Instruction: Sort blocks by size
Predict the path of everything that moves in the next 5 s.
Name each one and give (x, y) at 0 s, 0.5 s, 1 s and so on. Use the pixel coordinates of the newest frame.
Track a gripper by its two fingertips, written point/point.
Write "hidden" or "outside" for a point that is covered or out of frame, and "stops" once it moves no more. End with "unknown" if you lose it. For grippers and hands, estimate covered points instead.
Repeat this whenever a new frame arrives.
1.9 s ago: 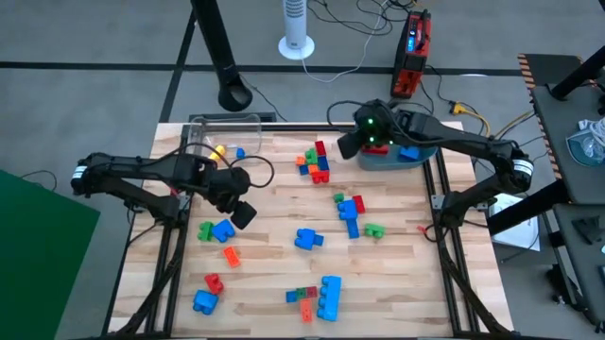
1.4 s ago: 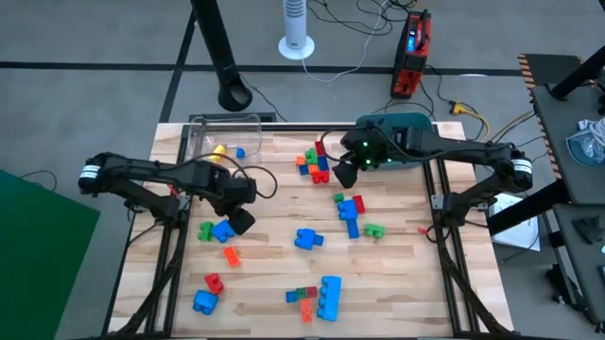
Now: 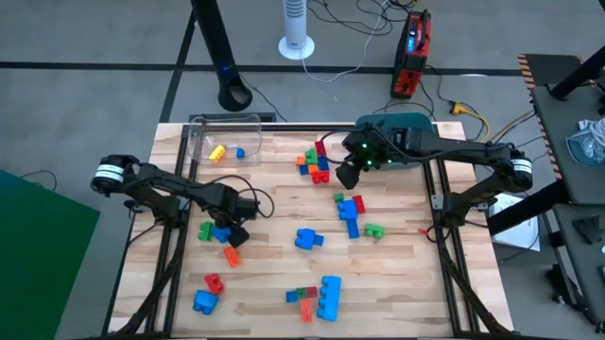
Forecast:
large blue block: (222, 231) (234, 223) (261, 181) (282, 135) (295, 137) (302, 151) (300, 149) (304, 150) (310, 149) (311, 151) (315, 151)
left gripper: (216, 235)/(231, 224) (229, 227)/(242, 216) (257, 188)/(265, 173) (283, 145)/(282, 124) (300, 146)/(296, 126) (304, 161)/(302, 140) (304, 160)/(301, 138) (310, 160)/(306, 138) (316, 159)/(313, 138) stops
right gripper: (366, 173)/(356, 151) (365, 172)/(356, 150) (349, 163)/(346, 144) (326, 152)/(331, 133) (324, 154)/(328, 131) (320, 155)/(324, 134) (315, 161)/(319, 139) (307, 169)/(310, 140) (304, 171)/(307, 143) (304, 171)/(308, 144) (309, 164)/(313, 144)

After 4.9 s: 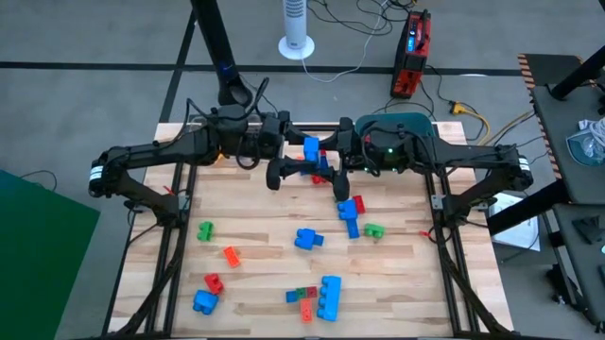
large blue block: (311, 153) (333, 141) hidden (401, 140) stops
left gripper: (317, 165)/(315, 139) (303, 158)/(300, 137) (285, 144)/(275, 126) (285, 145)/(274, 127) (238, 174)/(256, 157) (217, 205)/(244, 194) (199, 221)/(228, 218) (197, 224)/(225, 225) (199, 224)/(226, 228) stops
right gripper: (304, 167)/(308, 146) (330, 152)/(334, 132) (396, 140)/(390, 127) (393, 144)/(388, 126) (393, 144)/(383, 125) stops

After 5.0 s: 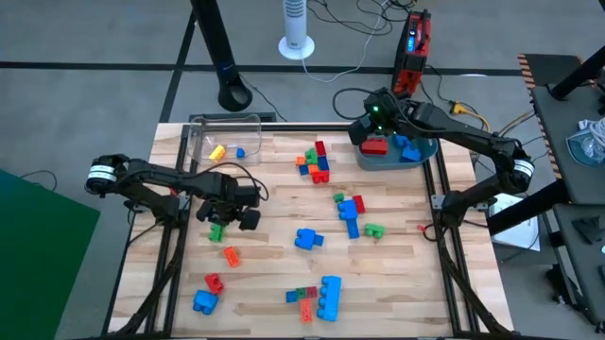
right gripper: (391, 144)/(381, 125) (404, 142)/(378, 127) (395, 129)/(370, 116) stops

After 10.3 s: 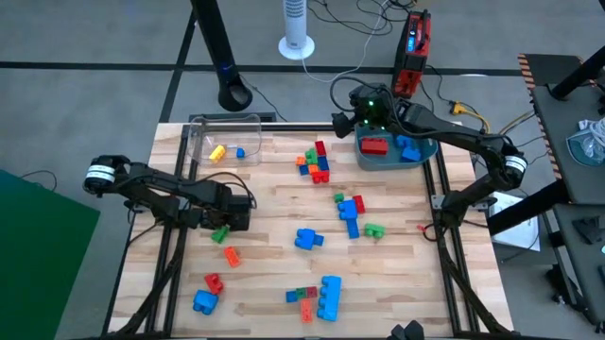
green block: (220, 232) (222, 232) (235, 228) (264, 195) (293, 144) (299, 144) (309, 142) (312, 141) (321, 133) (352, 132) (374, 134)
left gripper: (212, 228)/(229, 234) (215, 227)/(229, 234) (228, 224)/(241, 228) (261, 198)/(269, 189) (300, 151)/(294, 135) (304, 152)/(301, 132) (315, 150)/(312, 129) (318, 149)/(315, 128) (311, 148)/(311, 128) (262, 153)/(275, 134) (226, 164)/(247, 146)
right gripper: (389, 136)/(363, 123) (389, 136)/(363, 123) (370, 125)/(358, 105) (341, 119)/(355, 101) (333, 149)/(339, 123) (320, 155)/(321, 126) (306, 161)/(306, 128) (304, 155)/(305, 129) (315, 143)/(320, 125) (349, 141)/(349, 125) (372, 133)/(366, 114)

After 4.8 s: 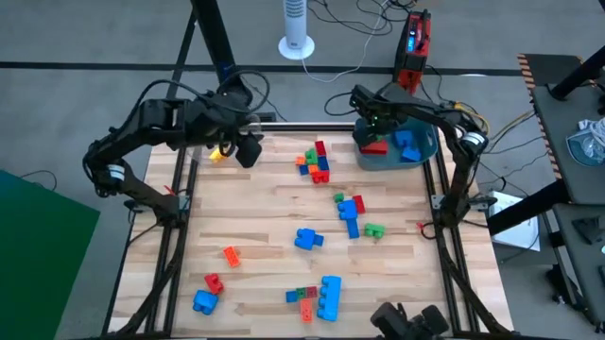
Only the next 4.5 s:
left gripper: (227, 156)/(249, 138) (226, 177)/(246, 159) (214, 201)/(237, 184) (206, 222)/(231, 214) (203, 245)/(233, 251) (205, 250)/(234, 256) (206, 255)/(234, 261) (208, 260)/(235, 265) (218, 255)/(233, 260) (222, 217)/(233, 219)
right gripper: (373, 141)/(370, 125) (371, 121)/(361, 97) (352, 127)/(358, 99) (376, 152)/(368, 128) (378, 159)/(367, 136) (377, 159)/(365, 136) (376, 159)/(364, 137) stops

